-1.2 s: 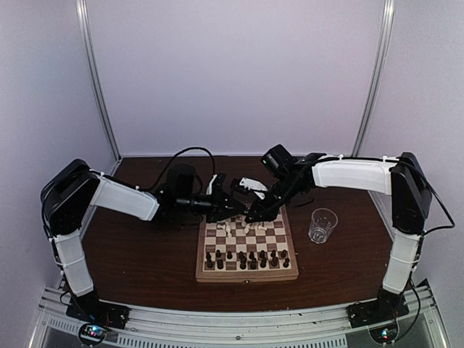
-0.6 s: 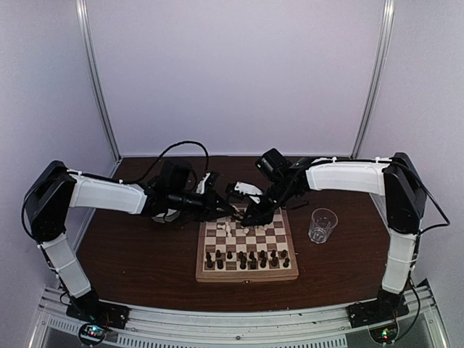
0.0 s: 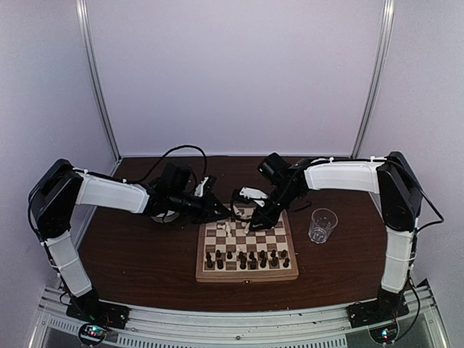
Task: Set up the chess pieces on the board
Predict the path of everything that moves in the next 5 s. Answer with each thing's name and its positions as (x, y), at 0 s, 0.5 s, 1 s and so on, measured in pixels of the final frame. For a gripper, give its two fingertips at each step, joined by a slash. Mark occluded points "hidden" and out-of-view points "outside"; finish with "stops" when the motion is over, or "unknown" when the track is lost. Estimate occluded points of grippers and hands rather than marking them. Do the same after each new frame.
dark chess piece: (234, 216) (218, 202) (225, 242) (235, 255) (233, 258) (231, 261) stops
left gripper: (231, 216)/(233, 213) (215, 201)/(216, 198) (222, 240)/(226, 239) (233, 253)/(237, 252) (231, 257)/(235, 256) (229, 260)/(233, 259) (228, 262)/(233, 261) (227, 262)/(233, 261) (227, 258)/(234, 256) (231, 249)/(238, 247) (235, 250)/(240, 248)
right gripper: (251, 231)/(249, 227) (253, 223)/(252, 219) (285, 201)/(284, 197) (298, 192)/(297, 188) stops

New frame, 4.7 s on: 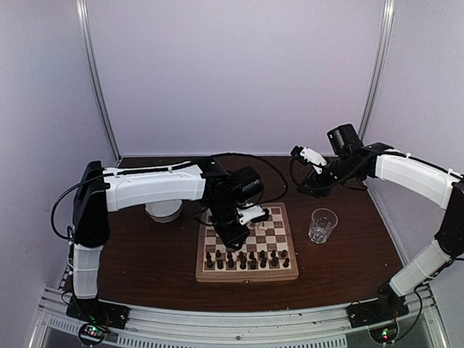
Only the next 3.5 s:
left gripper: (234, 250)/(240, 249) (235, 249)/(241, 248) (235, 251)/(241, 250) (235, 249)/(240, 248) (234, 238)/(239, 236) (235, 232)/(240, 231) (228, 217)/(235, 215) (181, 186)/(190, 181)
right gripper: (299, 192)/(297, 188) (299, 193)/(298, 189) (299, 194)/(298, 189) (299, 194)/(298, 189) (299, 194)/(298, 189) (299, 194)/(298, 189) (315, 180)/(312, 174) (358, 166)/(350, 151)

